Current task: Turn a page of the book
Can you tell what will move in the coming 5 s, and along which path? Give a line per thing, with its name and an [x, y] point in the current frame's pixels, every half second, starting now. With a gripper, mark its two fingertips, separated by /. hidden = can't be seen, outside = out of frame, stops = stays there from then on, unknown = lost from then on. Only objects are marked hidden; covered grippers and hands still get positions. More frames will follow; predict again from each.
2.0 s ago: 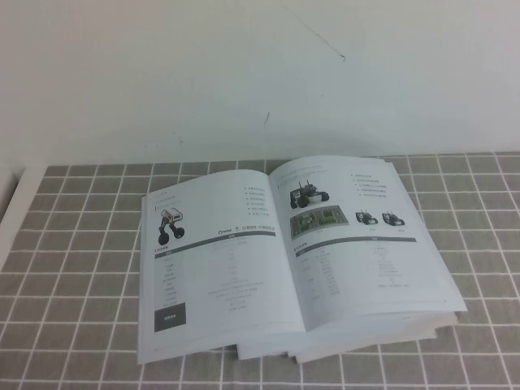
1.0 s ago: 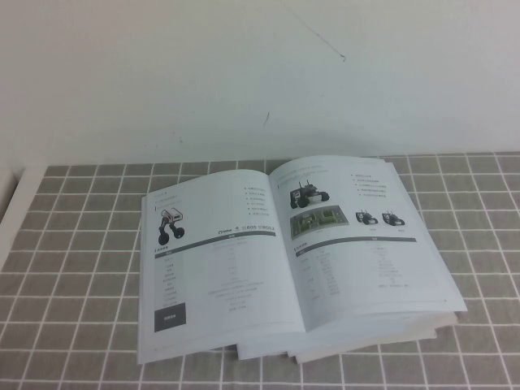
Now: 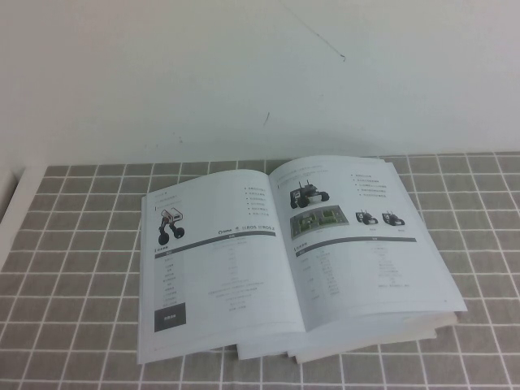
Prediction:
open white book: [290, 253] [290, 253] [290, 253] [290, 253] [290, 253] [290, 253] [290, 253] [290, 253] [289, 254] [273, 246] [265, 239]
robot's left gripper: outside outside outside outside [126, 215]/[126, 215] [163, 240]/[163, 240] [176, 271]/[176, 271] [177, 278]/[177, 278] [181, 290]/[181, 290] stops
robot's right gripper: outside outside outside outside outside [492, 233]/[492, 233] [434, 236]/[441, 236] [426, 251]/[443, 251] [421, 269]/[437, 269] [389, 242]/[402, 244] [358, 176]/[362, 179]

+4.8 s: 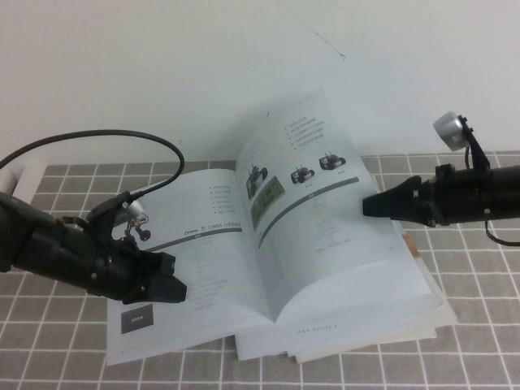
robot's left gripper: [182, 292]/[182, 292] [182, 292]/[182, 292] [184, 291]/[184, 291] [111, 175]/[111, 175] [25, 119]/[25, 119] outside outside [9, 335]/[9, 335] [19, 347]/[19, 347] [17, 358]/[17, 358] outside
robot's right gripper: [365, 210]/[373, 212] [351, 159]/[354, 162] [242, 178]/[245, 175] [230, 183]/[232, 175] [301, 108]/[301, 108] outside outside outside outside stops

